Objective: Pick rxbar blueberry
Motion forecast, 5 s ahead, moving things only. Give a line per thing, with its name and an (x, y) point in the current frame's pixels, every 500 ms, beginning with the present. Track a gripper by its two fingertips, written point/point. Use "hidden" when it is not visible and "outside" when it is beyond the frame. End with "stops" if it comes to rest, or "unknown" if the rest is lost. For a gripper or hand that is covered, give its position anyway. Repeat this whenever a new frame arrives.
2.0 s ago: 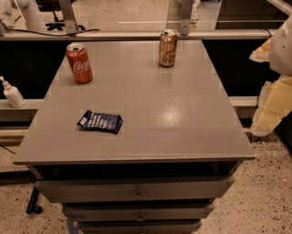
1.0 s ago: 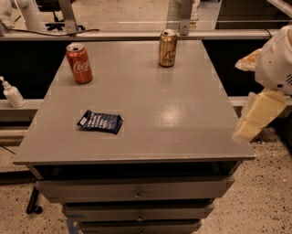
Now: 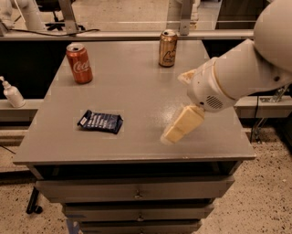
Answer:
robot gripper with yellow fingers: (165, 141)/(180, 78) (132, 147)/(152, 86) (102, 153)/(127, 93) (90, 151)/(114, 95) (90, 147)/(110, 98) (93, 142)/(108, 102) (95, 137)/(105, 106) (95, 135)/(104, 110) (96, 133)/(102, 113) stops

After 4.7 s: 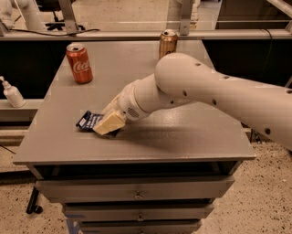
dark blue rxbar blueberry bar: (99, 124) (99, 124) (99, 123) (99, 122) (100, 122) (100, 122) (100, 122) (100, 122) (103, 119) (106, 117) (108, 110)
robot gripper with yellow fingers: (96, 131)/(102, 113) (96, 131)/(102, 112) (96, 130)/(104, 109) (96, 130)/(110, 101) (95, 130)/(117, 88) (93, 130)/(120, 82) (89, 132)/(117, 87) (87, 132)/(113, 92) (90, 124)/(105, 99) (93, 117)/(100, 105) (96, 107)/(102, 97)

